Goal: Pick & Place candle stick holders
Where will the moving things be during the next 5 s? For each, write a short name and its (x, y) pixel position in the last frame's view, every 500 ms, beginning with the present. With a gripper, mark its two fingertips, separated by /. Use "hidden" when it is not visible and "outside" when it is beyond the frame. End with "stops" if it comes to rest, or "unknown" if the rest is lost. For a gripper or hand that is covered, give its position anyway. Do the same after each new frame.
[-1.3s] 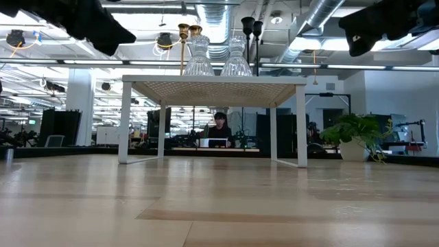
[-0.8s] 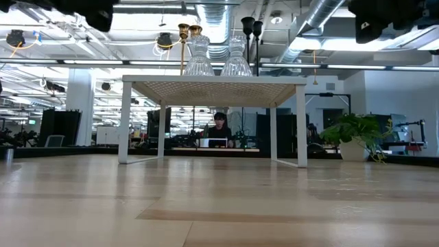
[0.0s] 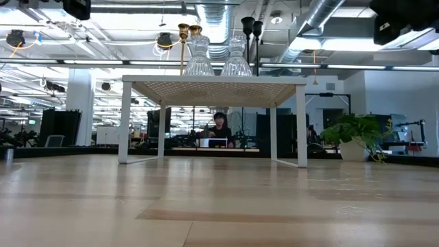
left gripper: (82, 19)/(89, 12) (77, 27)/(85, 20) (82, 51)/(89, 43) (82, 52)/(89, 43) (83, 57)/(90, 48) (86, 71)/(92, 61) (86, 80)/(93, 70) stops
right gripper: (378, 44)/(371, 5) (378, 52)/(371, 14) (372, 80)/(362, 45) (372, 80)/(368, 55) stops

